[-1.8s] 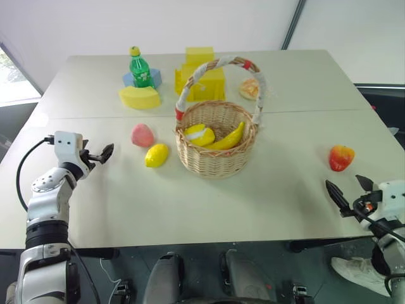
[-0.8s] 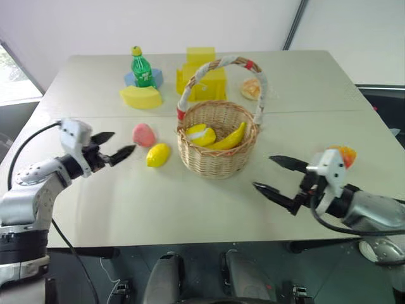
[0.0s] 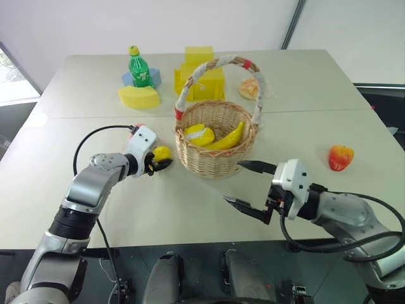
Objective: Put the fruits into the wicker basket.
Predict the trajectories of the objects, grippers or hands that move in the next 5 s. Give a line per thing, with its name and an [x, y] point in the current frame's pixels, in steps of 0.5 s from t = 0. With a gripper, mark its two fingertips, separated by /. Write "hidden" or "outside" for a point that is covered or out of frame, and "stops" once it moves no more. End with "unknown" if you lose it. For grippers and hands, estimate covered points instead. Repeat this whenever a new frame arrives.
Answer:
yellow lemon: [160, 156] [157, 122] [216, 135] [230, 138] [236, 139] [233, 139] [234, 139] [234, 139] [232, 139] [225, 139] [214, 137]
pink peach: [141, 134] [149, 134] hidden hidden [145, 134] [141, 135] [146, 122] [183, 114] [209, 118] [205, 129] [196, 138]
wicker basket: [217, 127] [224, 127] [217, 127] [221, 127] [221, 127] [217, 127] [219, 127] [218, 127] [216, 127] [209, 127] [202, 128]
yellow banana: [228, 140] [234, 141] [228, 140] [229, 140] [228, 139] [225, 139] [227, 139] [226, 139] [224, 139] [217, 138] [207, 137]
left gripper: [173, 160]/[156, 146] [175, 127]/[157, 110] [234, 137]/[218, 114] [178, 129]/[157, 114] [150, 128]/[128, 118] [156, 133]/[138, 125] [164, 122]/[144, 109] [202, 117]/[182, 100] [227, 124]/[209, 104] [232, 142]/[219, 114] [233, 161]/[224, 127]
right gripper: [223, 196]/[237, 163] [228, 184]/[244, 151] [237, 161]/[257, 133] [222, 163]/[240, 131] [209, 164]/[225, 131] [204, 165]/[220, 131] [208, 165]/[224, 131] [219, 159]/[237, 128] [227, 157]/[246, 127] [259, 156]/[282, 134] [312, 151]/[341, 143]

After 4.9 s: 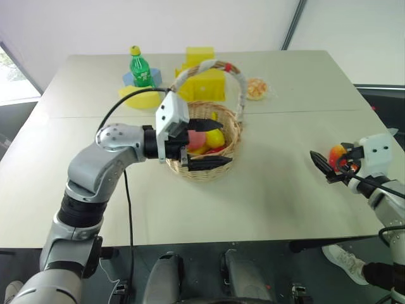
yellow lemon: [213, 137] [218, 135] [221, 133] [221, 133] [221, 133] [223, 133] [223, 132] [223, 132] [243, 124] [279, 119] [302, 120]
pink peach: [194, 138] [201, 138] [206, 137] [206, 137] [206, 137] [207, 136] [207, 136] [206, 136] [225, 126] [263, 116] [287, 112]
red-yellow mango: [341, 158] [341, 158] [340, 158] [308, 149] [247, 137] [230, 138] [220, 139] [219, 139] [239, 132] [276, 126] [299, 125]
wicker basket: [202, 129] [201, 128] [200, 128] [200, 128] [200, 128] [201, 128] [202, 128] [201, 128] [223, 119] [262, 111] [287, 110]
yellow banana: [207, 137] [206, 136] [205, 136] [205, 136] [205, 136] [206, 136] [207, 136] [207, 136] [225, 127] [261, 118] [285, 117]
yellow fruit with white stripe: hidden hidden hidden hidden [184, 139] [184, 139] [185, 139] [184, 139] [203, 128] [240, 117] [265, 113]
left gripper: [232, 160]/[223, 125] [237, 167]/[228, 133] [240, 173]/[230, 139] [222, 164]/[210, 133] [194, 153]/[180, 126] [184, 151]/[168, 125] [179, 150]/[162, 125] [181, 149]/[165, 124] [181, 154]/[165, 130] [183, 152]/[166, 129] [179, 147]/[162, 126]
right gripper: [310, 151]/[340, 143] [318, 150]/[345, 144] [326, 150]/[348, 144] [293, 147]/[315, 136] [231, 143]/[254, 123] [207, 133]/[229, 109] [201, 122]/[222, 100] [220, 108]/[244, 99] [256, 96]/[269, 95] [296, 93]/[310, 93] [329, 92]/[351, 92]

